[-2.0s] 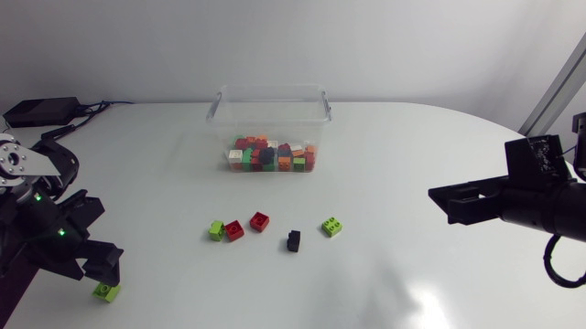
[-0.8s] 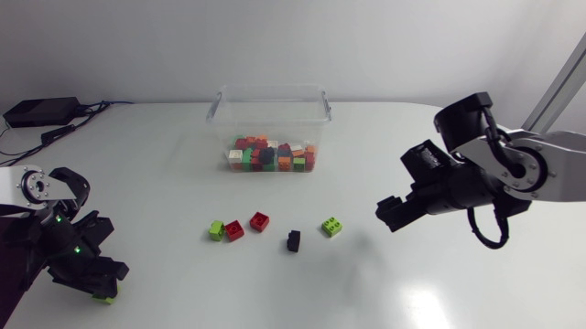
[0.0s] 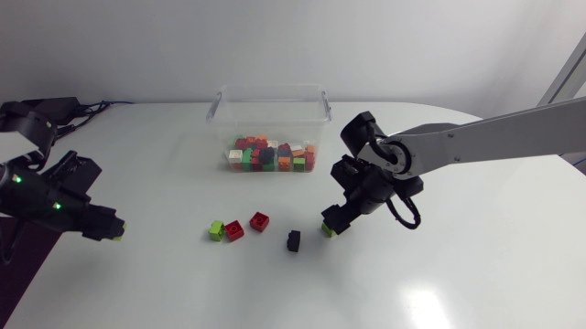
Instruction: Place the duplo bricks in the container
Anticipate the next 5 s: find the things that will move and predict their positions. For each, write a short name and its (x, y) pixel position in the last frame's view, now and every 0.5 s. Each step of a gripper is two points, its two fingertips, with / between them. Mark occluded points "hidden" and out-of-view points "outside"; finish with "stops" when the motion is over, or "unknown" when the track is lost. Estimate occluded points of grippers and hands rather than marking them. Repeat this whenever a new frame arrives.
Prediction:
lime green duplo brick: (116, 231) (151, 171) (188, 120) (222, 94) (248, 142) (253, 155) stops
lime green duplo brick: (331, 227) (331, 227) (332, 210) (323, 166) (318, 123) hidden hidden hidden (305, 149) stops
robot's left gripper: (112, 233)/(124, 236) (144, 164)/(156, 168) (185, 127)/(197, 130) (218, 97)/(229, 99) (227, 97)/(253, 102) (186, 100)/(221, 111) (185, 150)/(209, 176) (194, 172)/(202, 209) (213, 218)/(205, 254) (222, 221)/(212, 251) (219, 230)/(216, 240)
robot's right gripper: (330, 233)/(355, 216) (323, 238)/(342, 223) (328, 228)/(338, 221) (313, 171)/(324, 165) (309, 131)/(320, 125) (299, 97)/(311, 92) (286, 99)/(297, 95) (283, 107)/(310, 96) (309, 132)/(340, 115) (316, 211)/(341, 184) (304, 246)/(323, 213)

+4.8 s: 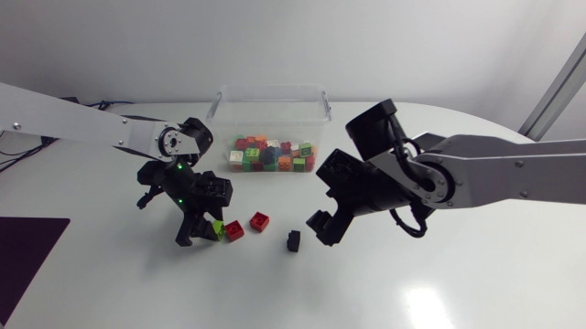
lime green duplo brick: (216, 230) (208, 230) (208, 199) (221, 159) (233, 125) (244, 93) (240, 119) (237, 139) stops
black duplo brick: (293, 241) (293, 241) (293, 241) (292, 243) (300, 213) (309, 176) (303, 137) (296, 105) (291, 102) (277, 123) (271, 136)
robot's left gripper: (221, 225)/(215, 245) (211, 229)/(207, 240) (210, 200)/(209, 212) (219, 163)/(222, 175) (233, 100)/(240, 109) (239, 88)/(248, 94) (227, 87)/(252, 100) (189, 86)/(222, 109) (202, 158)/(224, 190) (214, 214)/(228, 246) (225, 222)/(236, 248)
robot's right gripper: (307, 231)/(329, 200) (299, 263)/(313, 228) (290, 260)/(300, 229) (289, 260)/(294, 242) (295, 237)/(299, 225) (305, 187)/(311, 177) (299, 136)/(308, 128) (289, 113)/(299, 107) (285, 108)/(294, 103) (287, 114)/(311, 101) (295, 136)/(323, 117)

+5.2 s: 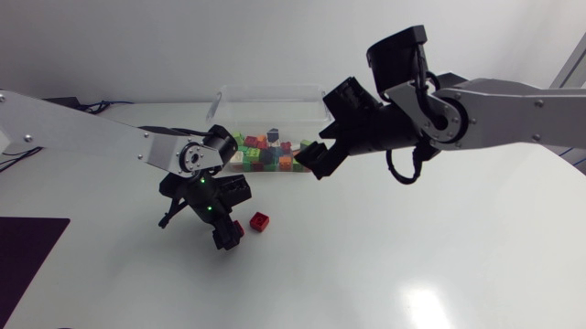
red duplo brick: (233, 230) (230, 225) (212, 195) (207, 167) (205, 142) (216, 112) (236, 87) (243, 93) (247, 121) (251, 143) (251, 143)
red duplo brick: (259, 221) (259, 221) (259, 221) (259, 221) (259, 220) (265, 205) (283, 169) (296, 137) (296, 110) (294, 95) (288, 126)
robot's left gripper: (227, 227)/(236, 249) (227, 232)/(232, 242) (208, 201)/(213, 209) (197, 169)/(203, 177) (198, 141)/(206, 149) (210, 117)/(219, 124) (236, 94)/(245, 99) (234, 90)/(253, 98) (211, 82)/(241, 94) (186, 85)/(221, 101) (159, 109)/(196, 127)
robot's right gripper: (293, 165)/(321, 141) (283, 220)/(304, 189) (266, 240)/(283, 210) (250, 238)/(266, 209) (255, 232)/(267, 211) (264, 223)/(269, 214) (281, 178)/(288, 168) (292, 152)/(300, 144) (290, 102)/(300, 95) (288, 95)/(298, 90) (279, 106)/(294, 97)

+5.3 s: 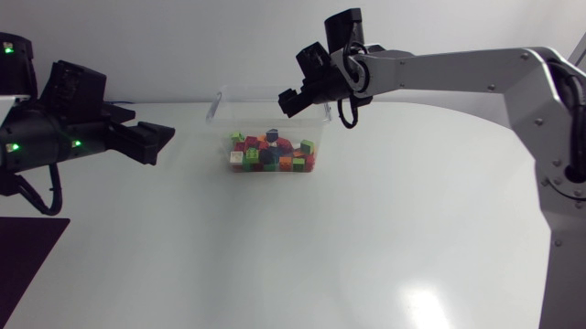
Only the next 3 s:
robot's left gripper: (138, 120)/(179, 138) (103, 135)/(149, 152) (88, 146)/(137, 164) (61, 149)/(116, 166) (41, 157)/(103, 174) (48, 176)/(108, 191) (65, 193)/(120, 201)
robot's right gripper: (278, 108)/(302, 94) (340, 92)/(373, 78) (396, 109)/(436, 96) (436, 129)/(483, 118) (459, 150)/(513, 139) (468, 172)/(526, 162) (463, 193)/(517, 189)

